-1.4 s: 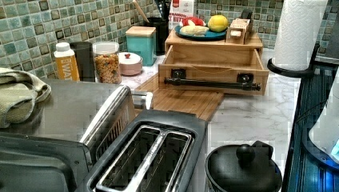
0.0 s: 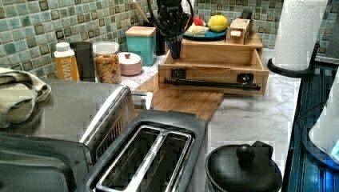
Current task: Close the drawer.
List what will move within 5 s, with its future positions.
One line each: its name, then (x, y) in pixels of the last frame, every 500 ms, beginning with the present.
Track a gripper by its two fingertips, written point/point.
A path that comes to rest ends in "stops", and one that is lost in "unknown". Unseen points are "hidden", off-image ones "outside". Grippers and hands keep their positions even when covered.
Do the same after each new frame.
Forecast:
wooden drawer with black handle: (213, 69) (213, 69) (213, 69) (213, 69) (213, 69) (213, 69) (213, 69) (212, 66) (213, 58) (213, 54) (213, 52)
robot gripper: (176, 59)/(175, 57) (172, 74)/(171, 71) (169, 76)/(168, 73) (181, 86)/(181, 83) (207, 92)/(206, 90) (212, 96)/(211, 94) (205, 93)/(205, 91) (205, 90)/(205, 87) (207, 78)/(207, 76) (208, 72)/(208, 70) (208, 69)/(208, 67)

